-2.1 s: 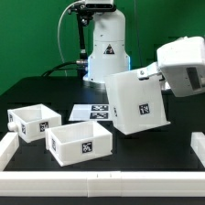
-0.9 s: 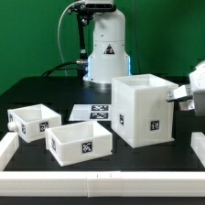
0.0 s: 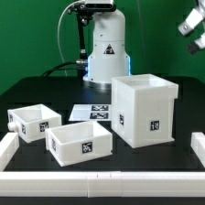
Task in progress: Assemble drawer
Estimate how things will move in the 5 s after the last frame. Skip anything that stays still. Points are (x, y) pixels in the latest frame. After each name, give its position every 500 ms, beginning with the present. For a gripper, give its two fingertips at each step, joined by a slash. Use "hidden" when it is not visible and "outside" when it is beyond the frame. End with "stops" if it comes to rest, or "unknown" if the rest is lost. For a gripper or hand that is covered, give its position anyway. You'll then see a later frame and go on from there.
large white drawer housing: (143, 109) (143, 109) (143, 109) (143, 109) (143, 109) (143, 109) (144, 109) (146, 109) (148, 109) (148, 108) (151, 107)
gripper: (185, 38)/(190, 52) (154, 30)/(162, 44) (165, 47)/(185, 55) (165, 47)/(187, 54) (167, 58)/(194, 61) (158, 74)/(188, 74) (160, 81)/(189, 80) (159, 91)/(187, 90) (168, 90)/(178, 90) (173, 90)/(175, 90) (177, 90)/(178, 90)

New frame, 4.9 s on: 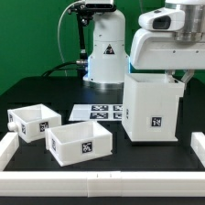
large white drawer housing: (152, 107) (147, 108) (147, 113) (157, 117) (164, 122) (164, 128) (160, 130) (160, 131) (160, 131) (158, 129) (154, 127)
gripper: (177, 90)/(178, 90) (172, 91)/(173, 91) (171, 90)/(173, 90) (175, 89)/(175, 89) (169, 91)/(169, 90) (161, 97)/(160, 96) (148, 98)/(147, 97) (143, 96)/(141, 96) (140, 97)/(138, 96) (143, 94)/(141, 93) (144, 91)/(142, 90)

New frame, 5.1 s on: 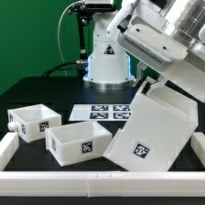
large white drawer housing: (153, 127) (142, 126) (130, 126) (129, 127) (132, 129) (143, 132) (162, 135) (163, 135) (175, 136) (179, 136) (184, 136)
gripper: (143, 91)/(141, 90) (131, 90)/(129, 89) (110, 90)/(108, 90) (121, 96)/(118, 95) (110, 101)/(107, 100) (120, 104)/(118, 104) (139, 105)/(136, 105) (136, 108)/(134, 108) (145, 107)/(142, 107) (151, 107)/(149, 107) (155, 104)/(153, 103)

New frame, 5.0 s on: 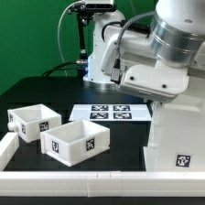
gripper: (155, 104)/(153, 103) (167, 108)/(137, 100) (170, 103)/(133, 93) (157, 55)/(117, 42) (153, 61)/(118, 43) (109, 85)/(94, 60) (95, 89)/(96, 64) (83, 103)/(99, 82) (74, 104)/(94, 88) (68, 114)/(89, 99) (68, 117)/(91, 105)

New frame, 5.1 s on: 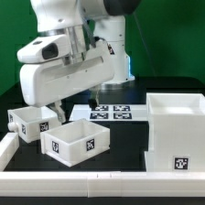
small white drawer with knob: (75, 142) (75, 142) (75, 142) (73, 141) (70, 140) (76, 139) (82, 138) (104, 142) (111, 146) (114, 149) (121, 150)
gripper: (65, 120)/(89, 110) (64, 122)/(89, 111) (72, 128)/(96, 119) (70, 135)/(94, 124) (78, 131)/(87, 127) (82, 129)/(83, 129) (87, 127)/(88, 126) (99, 129)/(100, 128) (101, 130)/(102, 130) (112, 136)/(112, 135) (114, 135)/(114, 135)

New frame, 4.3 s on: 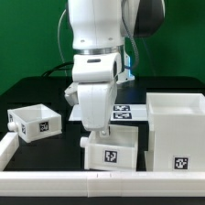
small white drawer with knob: (112, 148) (118, 149) (125, 150) (131, 154) (133, 156) (132, 156) (131, 156) (129, 157) (132, 156) stops
gripper: (106, 135)/(106, 135) (114, 135)/(114, 135) (115, 136)/(115, 135) (119, 140)/(119, 139) (121, 141)/(121, 140) (116, 142)/(115, 141) (116, 142)/(116, 141) (117, 143)/(117, 142) (121, 143)/(121, 142) (119, 142)/(119, 141) (119, 142)/(119, 142)

